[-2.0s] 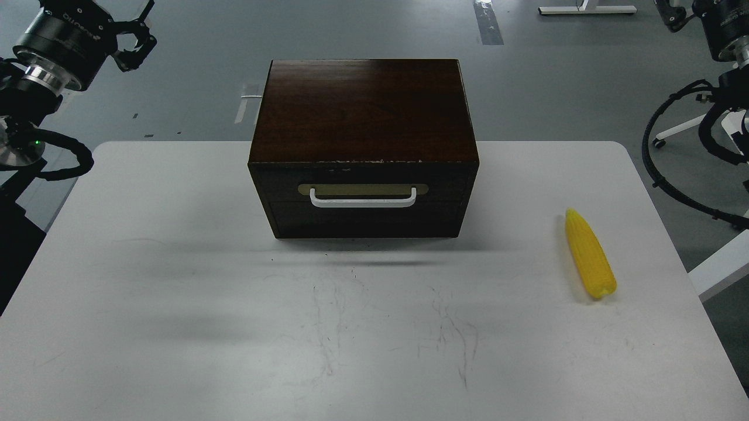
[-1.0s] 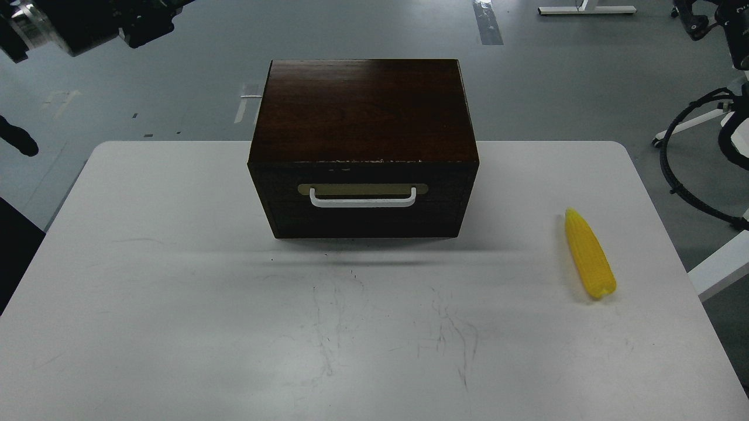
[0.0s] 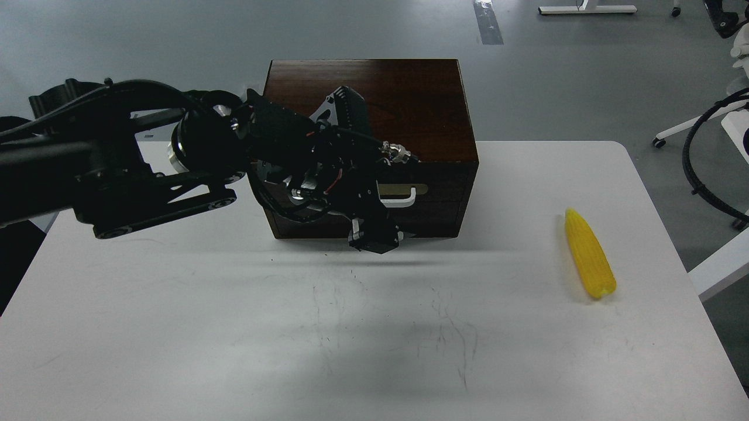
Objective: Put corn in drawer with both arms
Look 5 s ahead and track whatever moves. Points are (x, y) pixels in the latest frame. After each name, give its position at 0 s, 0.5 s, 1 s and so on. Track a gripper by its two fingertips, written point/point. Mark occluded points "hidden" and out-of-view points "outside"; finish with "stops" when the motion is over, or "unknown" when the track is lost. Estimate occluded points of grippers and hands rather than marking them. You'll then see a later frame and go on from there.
dark wooden drawer with white handle: (364, 191) (364, 191) (364, 191) (364, 191) (364, 194) (365, 197) (365, 203) (365, 210) stops
robot's left gripper: (410, 224)/(399, 171) (390, 234)/(381, 183) (376, 228)/(364, 182) (363, 240)/(352, 194) (367, 248)/(357, 201) (366, 263)/(360, 216) (375, 280)/(371, 229) (383, 293)/(382, 239) (382, 293)/(381, 238) (372, 283)/(369, 229) (369, 289)/(366, 235)
robot's right gripper: outside outside/(709, 20) outside/(712, 15) outside/(715, 14) outside/(724, 10) outside/(726, 9) outside/(730, 8) stops

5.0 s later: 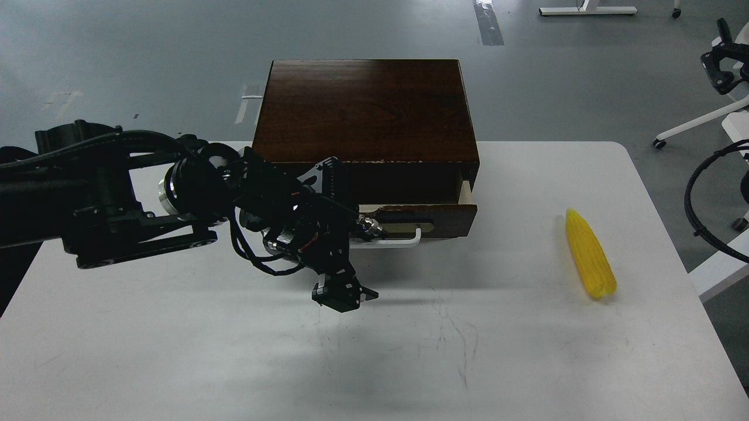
yellow corn cob: (591, 255) (591, 255) (591, 255) (591, 255) (591, 255) (591, 255) (591, 255) (591, 255) (596, 222) (599, 155) (476, 67)
robot's left gripper: (369, 288)/(366, 235) (374, 299)/(373, 243) (377, 307)/(378, 249) (438, 197)/(415, 148) outside outside outside outside outside outside outside
robot's right gripper: outside/(735, 9) outside/(745, 10) outside/(747, 9) outside outside/(710, 35) (607, 153)/(644, 169) (595, 206)/(629, 211) (571, 220)/(599, 223) (570, 225)/(575, 226) (588, 123)/(588, 123) (449, 19)/(449, 19)

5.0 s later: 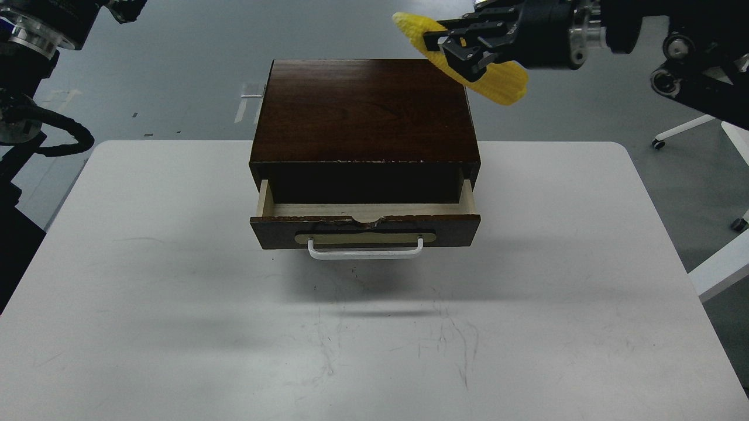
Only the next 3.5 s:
yellow corn cob: (463, 60) (377, 138) (358, 186) (364, 203) (366, 209) stops
robot's right gripper: (432, 29)/(432, 29) (333, 137)/(333, 137) (330, 195)/(333, 169) (333, 205)/(340, 150) (300, 54)/(341, 20) outside outside outside

